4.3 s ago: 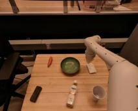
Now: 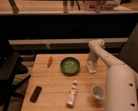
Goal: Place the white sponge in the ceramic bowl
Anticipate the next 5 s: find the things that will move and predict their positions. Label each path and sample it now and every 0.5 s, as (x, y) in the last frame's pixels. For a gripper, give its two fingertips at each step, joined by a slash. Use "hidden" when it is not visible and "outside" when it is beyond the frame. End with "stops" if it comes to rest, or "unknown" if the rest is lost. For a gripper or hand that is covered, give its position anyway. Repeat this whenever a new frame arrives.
robot's right gripper: (94, 68)/(87, 62) (91, 66)/(89, 64) (89, 63)/(89, 62) (96, 67)/(89, 61) (97, 69)/(88, 61) (97, 70)/(87, 62) (95, 71)/(86, 64) (95, 72)/(86, 65) (93, 70)/(87, 66) (91, 68)/(90, 67) (91, 67)/(90, 66)

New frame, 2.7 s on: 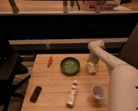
white sponge: (91, 68) (91, 68) (90, 68) (90, 67) (90, 66) (90, 66) (90, 65) (89, 63) (87, 62) (85, 61) (82, 60)
robot's right gripper: (96, 71)/(87, 63) (95, 71)/(86, 64) (94, 71)/(86, 65) (91, 69)/(89, 67) (91, 67)/(90, 67) (91, 67)/(90, 66) (90, 66)/(90, 65) (89, 65)/(89, 65) (88, 64)/(87, 63) (85, 62)/(84, 62) (83, 61)/(83, 61)

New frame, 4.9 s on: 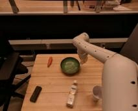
white sponge: (83, 60) (82, 60) (81, 59) (81, 59) (80, 59) (80, 60) (80, 60) (80, 60) (80, 61) stops
robot's right gripper: (84, 62)/(83, 61) (83, 61)/(82, 61) (82, 60)/(81, 60) (82, 60)/(81, 60) (81, 60)/(80, 60) (81, 60)/(80, 60) (80, 60)/(80, 60) (81, 60)/(79, 60) (82, 61)/(78, 59) (84, 62)/(76, 58) (84, 62)/(76, 58)

